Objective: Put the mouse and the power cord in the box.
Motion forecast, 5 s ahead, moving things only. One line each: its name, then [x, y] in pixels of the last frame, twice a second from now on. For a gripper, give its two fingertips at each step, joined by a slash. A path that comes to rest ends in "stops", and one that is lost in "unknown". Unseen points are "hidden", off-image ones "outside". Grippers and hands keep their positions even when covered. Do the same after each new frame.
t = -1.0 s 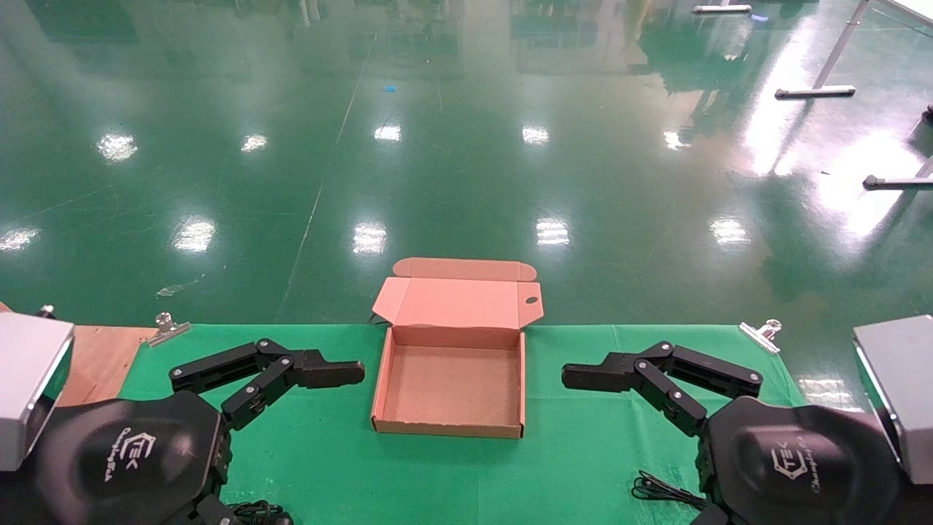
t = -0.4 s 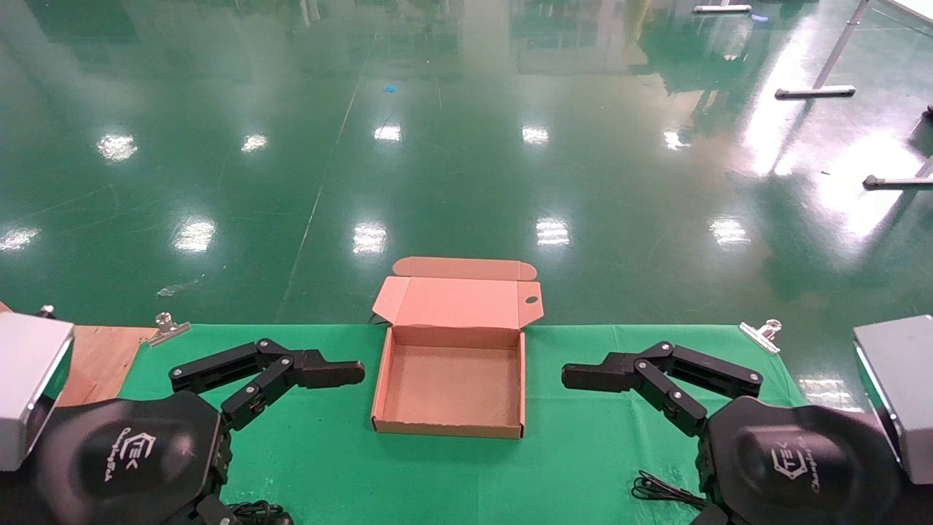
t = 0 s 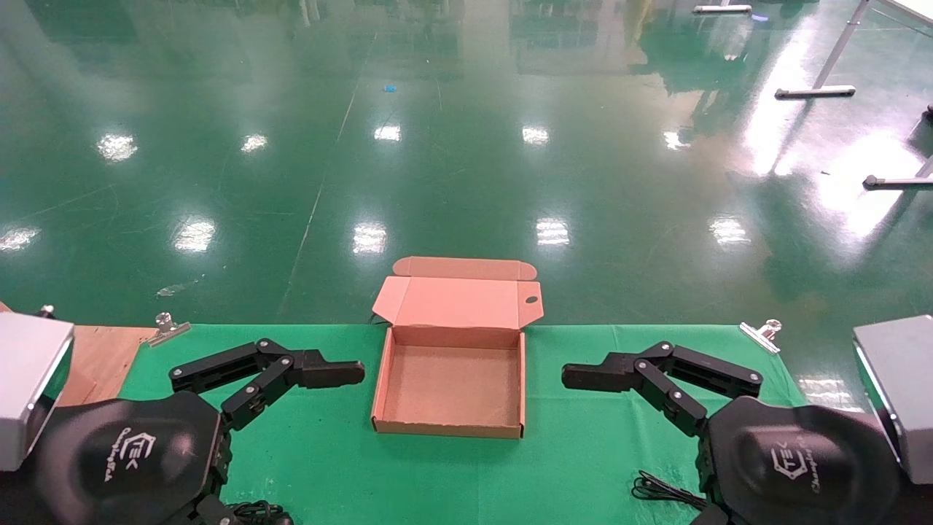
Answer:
black wired mouse: hidden hidden hidden [803, 502] [803, 502] [803, 502] [803, 502] [793, 498] [742, 479] [580, 377] [499, 314]
bundled black power cord: [236, 518] hidden [236, 518] [236, 518] [236, 518] [236, 518] [236, 514] [237, 496] [253, 447] [295, 308] [348, 258]
robot's left gripper: [346, 523]/[349, 390] outside/[375, 459] outside/[277, 493] outside/[229, 479] outside/[224, 480] outside/[222, 487] outside/[221, 498] outside/[215, 512] [231, 483]/[232, 471] [283, 323]/[285, 312] [338, 244]/[339, 233]
robot's right gripper: outside/[572, 416] outside/[595, 482] outside/[653, 482] outside/[669, 463] outside/[671, 465] outside/[679, 472] outside/[677, 491] [677, 524]/[673, 511] [652, 470]/[651, 465] [557, 331]/[556, 326] [486, 244]/[486, 239]

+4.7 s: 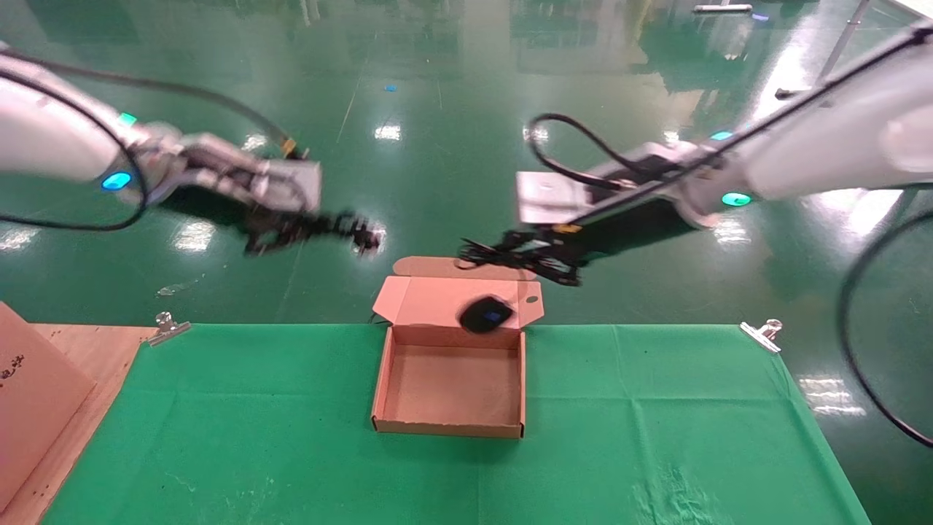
black wired mouse: [485, 314] [509, 314] [532, 315] [549, 322] [524, 347] [457, 352] [445, 396] [455, 397] stops
bundled black power cord: [319, 229] [368, 277] [416, 325] [456, 363] stops
robot's left gripper: [308, 264]/[309, 253] [369, 265]/[370, 254] [436, 340]/[436, 330] [444, 360]/[444, 348] [438, 342]/[435, 318] [383, 347]/[373, 301] [312, 369]/[299, 312] [308, 369]/[295, 311] [316, 368]/[302, 310] [338, 361]/[320, 299] [351, 368]/[333, 298]
robot's right gripper: [514, 283]/[514, 278] [487, 239]/[487, 234] [515, 259]/[515, 254] [523, 275]/[523, 271] [494, 280]/[494, 275] [431, 300]/[431, 296] [428, 349]/[428, 345] [450, 367]/[450, 362] [445, 383]/[446, 364] [433, 423]/[444, 378] [444, 437]/[465, 372]

